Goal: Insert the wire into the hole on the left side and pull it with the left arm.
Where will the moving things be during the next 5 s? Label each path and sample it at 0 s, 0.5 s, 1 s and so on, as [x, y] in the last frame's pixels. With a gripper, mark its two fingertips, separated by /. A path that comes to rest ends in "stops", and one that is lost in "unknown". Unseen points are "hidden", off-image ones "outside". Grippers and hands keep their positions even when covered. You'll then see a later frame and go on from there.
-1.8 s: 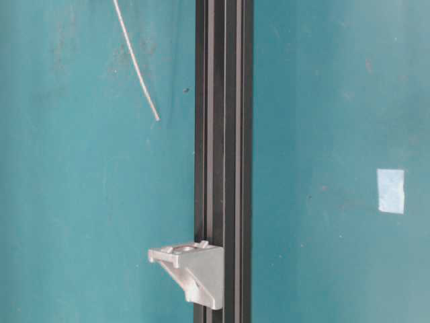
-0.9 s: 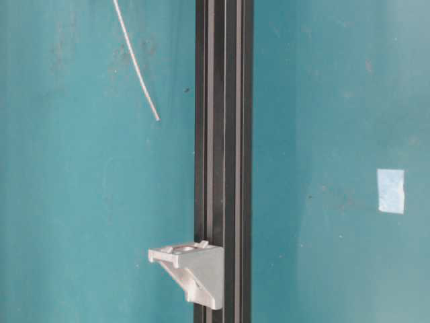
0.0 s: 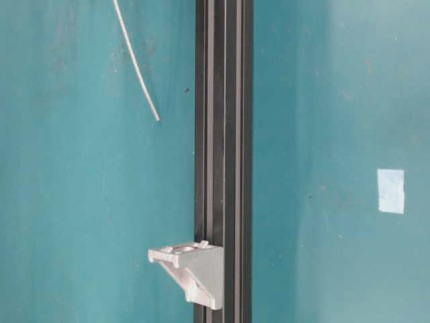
thin white wire: [134, 61] [134, 61] [134, 61] [134, 61] [134, 61] [124, 61] [102, 61] [80, 62] [17, 46] hidden hidden
right gripper: outside outside outside [94, 46]/[133, 31] [103, 50]/[144, 36] [103, 50]/[140, 38] [89, 44]/[112, 36] [75, 37]/[85, 35] [5, 0]/[15, 0] outside outside

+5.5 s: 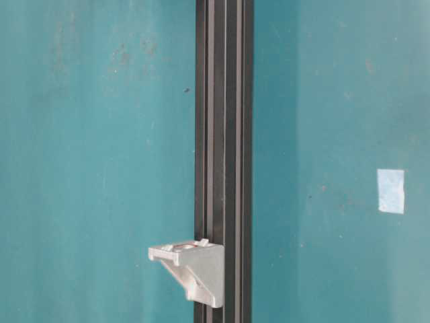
thin white wire: hidden [114, 33] [145, 52] [188, 78] [193, 82] [197, 88] [192, 97] [189, 105] [188, 117] [189, 131] [189, 148]
right gripper: outside outside outside [188, 37]/[198, 37] [193, 48]/[203, 48] [197, 60]/[207, 60] [192, 78]/[202, 77] [190, 92]/[200, 92] [189, 109]/[199, 109] [188, 129]/[198, 129] [187, 151]/[198, 151]

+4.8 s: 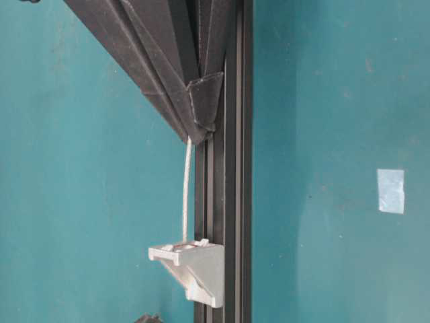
thin white wire: [189, 140] [188, 160] [187, 178] [188, 192] [187, 202] [189, 208] [189, 209] [189, 209] [188, 209] [185, 209] [183, 209]
right gripper: [187, 142]/[198, 142] [186, 167]/[196, 167] [185, 195]/[196, 195] [185, 218]/[195, 218] [183, 233]/[194, 233] [186, 241]/[197, 241] [187, 243]/[198, 243] [187, 243]/[198, 243] [185, 243]/[196, 243] [181, 244]/[192, 244] [178, 244]/[189, 244]
left gripper: [146, 316]/[157, 318] [146, 316]/[157, 318] [144, 317]/[155, 319] [143, 318]/[154, 320] [143, 318]/[154, 320] [142, 318]/[153, 320] [125, 318]/[136, 320] [126, 314]/[137, 317] [129, 311]/[141, 314] [133, 309]/[145, 313] [137, 305]/[149, 310]

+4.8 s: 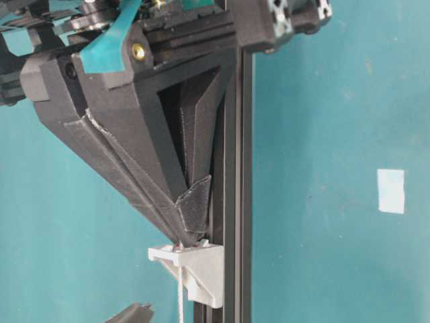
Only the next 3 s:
thin white wire: [183, 209] [184, 208] [196, 186] [209, 164] [226, 154] [239, 152] [241, 153]
right gripper: [178, 244]/[189, 244] [178, 244]/[189, 244] [144, 237]/[189, 243] [110, 230]/[188, 243] [96, 216]/[185, 228] [96, 206]/[184, 213] [97, 205]/[185, 213]

